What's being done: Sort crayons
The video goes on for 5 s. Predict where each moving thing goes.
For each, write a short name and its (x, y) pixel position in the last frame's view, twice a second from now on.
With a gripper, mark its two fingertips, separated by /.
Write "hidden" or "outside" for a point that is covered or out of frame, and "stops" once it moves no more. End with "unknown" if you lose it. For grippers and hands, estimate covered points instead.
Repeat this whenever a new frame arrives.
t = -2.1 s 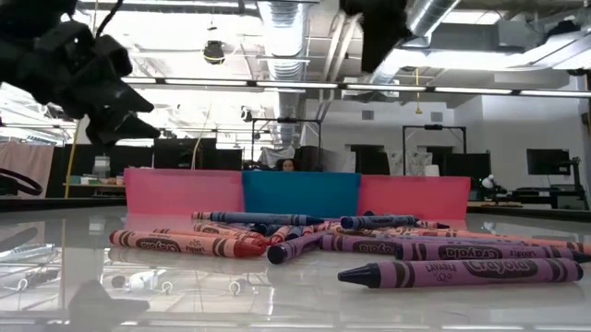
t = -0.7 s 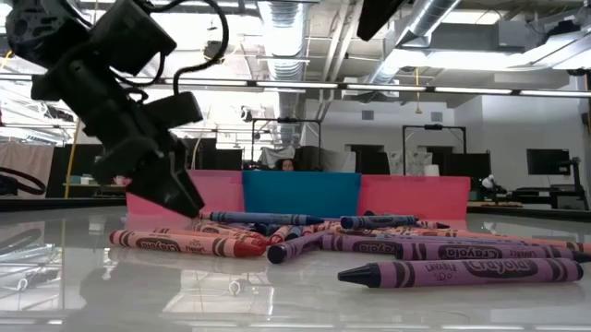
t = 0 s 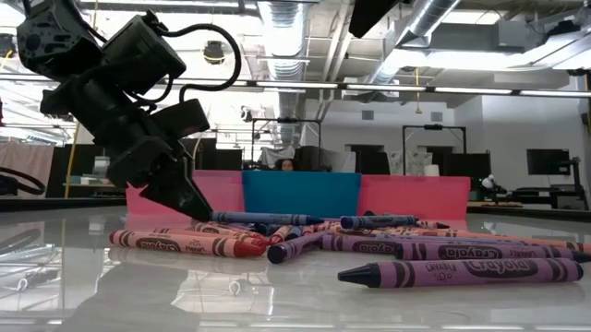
red crayon: (224, 217) (225, 203) (233, 102) hidden hidden hidden hidden hidden hidden hidden hidden
robot's left gripper: (194, 232)/(192, 236) (204, 223)/(203, 223) (225, 111)/(224, 111) (202, 1)/outside outside outside outside outside outside outside outside
robot's right gripper: (354, 32)/(357, 34) (342, 0)/(345, 4) outside (305, 32)/(314, 36) outside/(249, 9) outside outside outside outside outside outside

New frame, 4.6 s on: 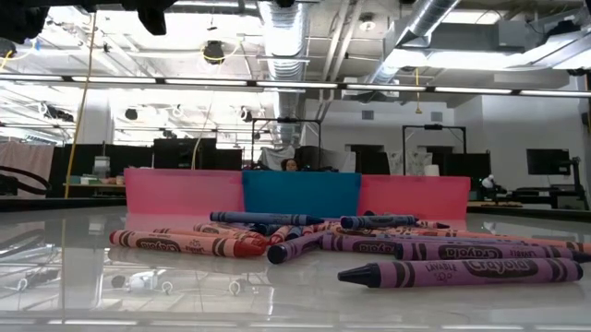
red crayon: hidden hidden hidden (239, 55) (237, 105) (235, 154) hidden hidden hidden hidden hidden
robot's left gripper: outside outside outside (202, 77)/(205, 72) (195, 100)/(197, 95) (194, 103)/(195, 98) (190, 110)/(187, 104) (192, 83)/(179, 75) (224, 77)/(208, 68) (265, 144)/(244, 139) (269, 167)/(250, 162)
robot's right gripper: outside outside outside (238, 49)/(238, 49) (228, 133)/(229, 134) (223, 147)/(232, 150) (260, 27)/(269, 36) outside outside outside outside

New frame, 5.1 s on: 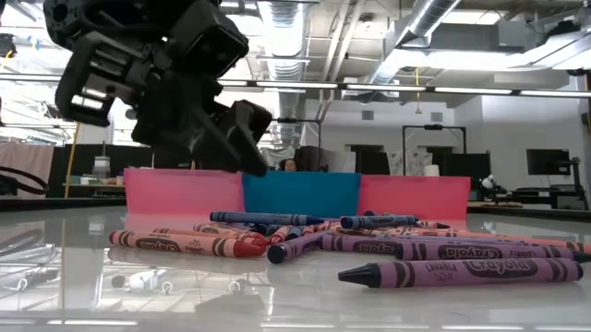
blue crayon: (266, 219) (266, 219) (266, 219) (266, 219) (266, 219) (272, 219) (283, 219) (287, 218) (295, 184) (281, 214) (293, 180)
purple crayon: (248, 229) (248, 229) (248, 229) (248, 229) (248, 229) (248, 229) (261, 229) (263, 226) (272, 194) (259, 216) (260, 216)
purple crayon: (300, 245) (300, 245) (300, 245) (300, 245) (300, 245) (305, 245) (344, 248) stops
blue crayon: (379, 221) (379, 221) (379, 221) (379, 221) (379, 221) (379, 221) (394, 221) stops
robot's left gripper: (266, 173)/(246, 170) (265, 182)/(248, 180) (274, 176)/(259, 173) (268, 190)/(255, 192) (257, 196)/(242, 200) (252, 236)/(239, 242) (255, 233)/(254, 234) (264, 224)/(263, 224) (273, 195)/(272, 195) (257, 212)/(255, 214) (260, 209)/(260, 210)

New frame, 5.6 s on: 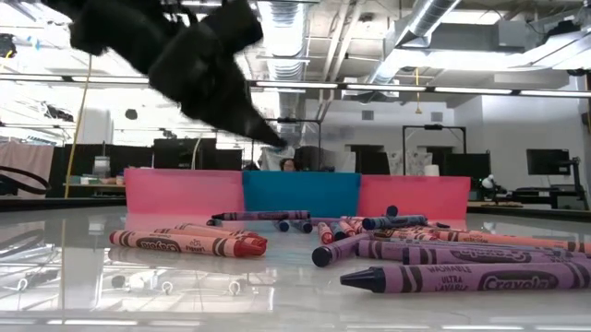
robot's left gripper: (283, 141)/(283, 141) outside outside outside outside outside outside outside outside (252, 24)/(251, 16) (239, 92)/(244, 79)
robot's right gripper: outside (383, 5)/(391, 13) (332, 11)/(340, 27) outside outside outside outside outside outside outside (335, 48)/(335, 48)

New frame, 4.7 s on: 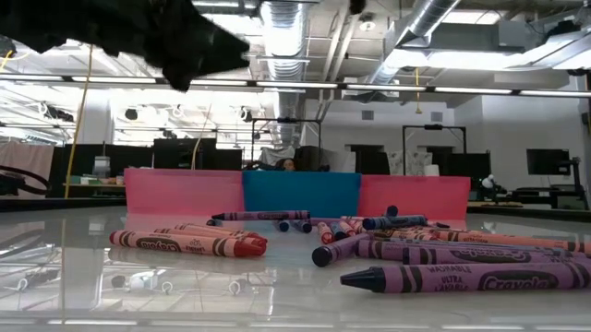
blue crayon: hidden hidden (361, 158) (379, 171) hidden hidden hidden hidden hidden hidden hidden
robot's left gripper: (247, 65)/(249, 53) (239, 93)/(243, 80) (233, 110)/(237, 99) (232, 110)/(237, 99) (233, 112)/(238, 101) (232, 113)/(238, 103) (231, 119)/(235, 110) (231, 114)/(226, 98) (229, 113)/(221, 94) stops
robot's right gripper: outside (338, 83)/(338, 82) (360, 154)/(361, 154) (376, 162)/(377, 162) (392, 169)/(395, 169) (390, 170)/(394, 169) (360, 158)/(363, 158) (344, 131)/(345, 134) (370, 185)/(370, 185) (358, 179)/(360, 179) (336, 174)/(338, 174)

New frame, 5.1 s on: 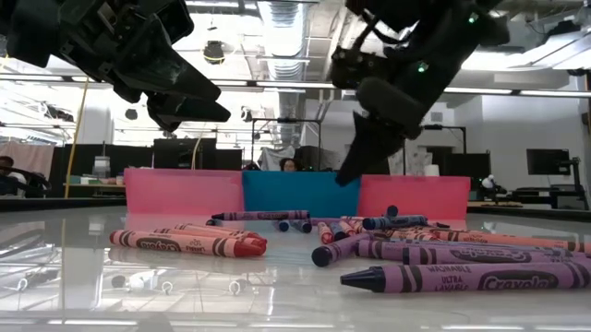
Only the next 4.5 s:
purple crayon: (338, 222) (338, 222) (338, 222) (338, 222) (326, 124) hidden hidden hidden hidden hidden
purple crayon: hidden hidden hidden (416, 223) (423, 222) (442, 224) (463, 226) (480, 227) (496, 228) (492, 228)
robot's left gripper: (229, 116)/(221, 98) (226, 121)/(219, 105) (227, 122)/(220, 106) (229, 116)/(223, 99) (232, 31)/(228, 10) (232, 62)/(235, 53) (231, 85)/(235, 77) (231, 104)/(237, 96) (234, 101)/(238, 89) (233, 73)/(225, 50)
robot's right gripper: (336, 183)/(338, 182) (337, 216)/(338, 214) (336, 222)/(338, 220) (337, 225)/(337, 225) (317, 111)/(317, 112) (325, 134)/(326, 134) (316, 174)/(316, 173) (309, 191)/(310, 191) (301, 168)/(304, 168) (342, 134)/(345, 135)

